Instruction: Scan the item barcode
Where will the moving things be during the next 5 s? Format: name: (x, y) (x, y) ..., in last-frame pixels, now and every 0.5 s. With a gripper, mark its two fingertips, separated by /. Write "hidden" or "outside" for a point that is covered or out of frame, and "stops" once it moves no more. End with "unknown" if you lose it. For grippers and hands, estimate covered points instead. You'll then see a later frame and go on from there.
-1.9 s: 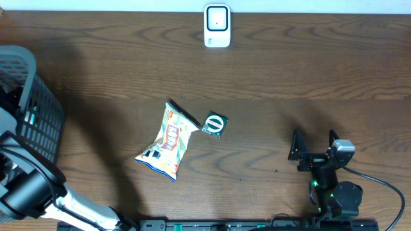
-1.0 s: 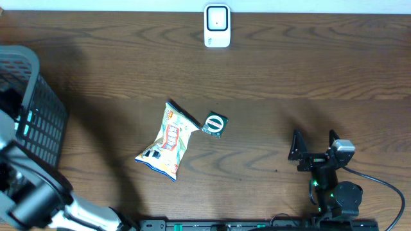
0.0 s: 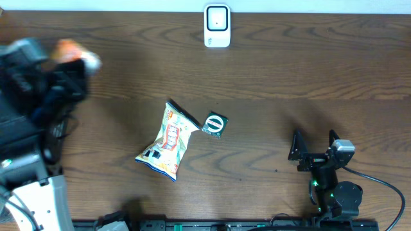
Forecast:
small orange tissue pack: (76, 56) (194, 86) (232, 121) (234, 130) stops
robot's left gripper: (89, 63)/(91, 62) (208, 89)/(210, 90) (235, 127)/(236, 128) (229, 129)/(248, 139) (227, 127)/(248, 139) (196, 49)/(231, 66) (63, 34)/(118, 29) (11, 39)/(70, 23) outside/(57, 28) outside/(52, 34) (9, 55)/(67, 37)

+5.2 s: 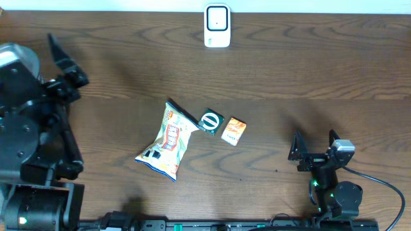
robot's left gripper: outside/(48, 38) outside outside outside outside outside outside outside/(13, 115) (11, 137)/(27, 111) (16, 125)/(17, 124) outside

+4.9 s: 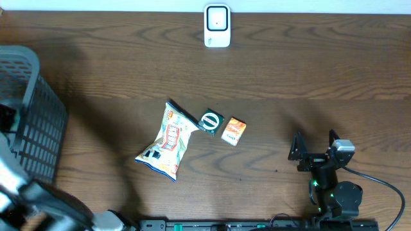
mint green wipes packet: (9, 116) (0, 103) (3, 100) (8, 89) (24, 60) (70, 48) (160, 58) (247, 106) (260, 119) stops
robot's left gripper: outside/(0, 120) outside outside outside (30, 73)/(31, 71) (73, 63)/(74, 61) (138, 64)/(139, 63) (254, 112)/(256, 113) (236, 95)/(265, 110) (60, 90)/(102, 72) (53, 99)/(92, 76)

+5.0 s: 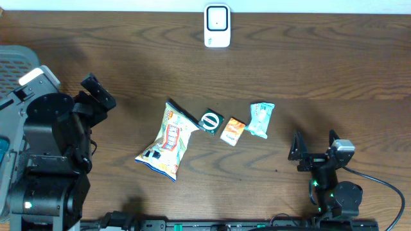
robot's left gripper: (53, 99)/(92, 76) (42, 87)/(79, 60) outside outside outside outside outside (3, 171)/(10, 141) outside (30, 187)/(19, 161) (29, 197)/(21, 172)

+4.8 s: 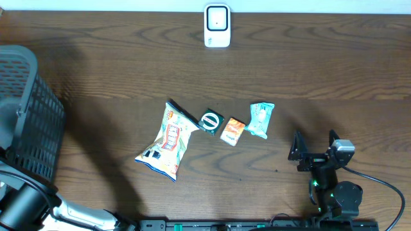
blue mouthwash bottle: hidden hidden hidden hidden hidden hidden (3, 64) (107, 57) (129, 94) (143, 118) (147, 117)
robot's left gripper: (29, 194)/(19, 169) (24, 191)/(20, 176) (18, 185)/(17, 168) (20, 186)/(19, 161) (20, 182)/(20, 163) outside outside (104, 70)/(125, 57) (121, 103)/(141, 98) (132, 123)/(151, 121) (132, 75)/(164, 72)

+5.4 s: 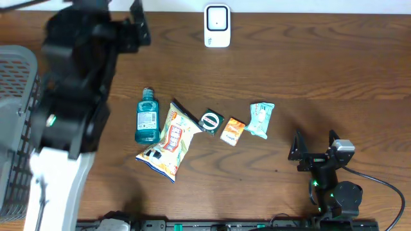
small orange tissue pack: (233, 132) (233, 132) (233, 132) (233, 132) (233, 132) (233, 132) hidden hidden hidden (213, 146) (205, 150)
robot's left gripper: (86, 4)/(135, 4) (42, 75)/(105, 81) outside outside outside/(33, 195) outside/(21, 175) outside/(26, 174) outside/(30, 171) outside/(31, 171) outside/(34, 170) (49, 155)/(87, 144)
robot's right gripper: (297, 130)/(329, 130) (297, 130)/(329, 130) (297, 130)/(329, 130) (282, 135)/(305, 132) (265, 148)/(283, 146) (237, 128)/(267, 115) (218, 141)/(239, 123) (222, 140)/(235, 125) (224, 134)/(224, 134) (209, 137)/(209, 137) (203, 141)/(203, 141)

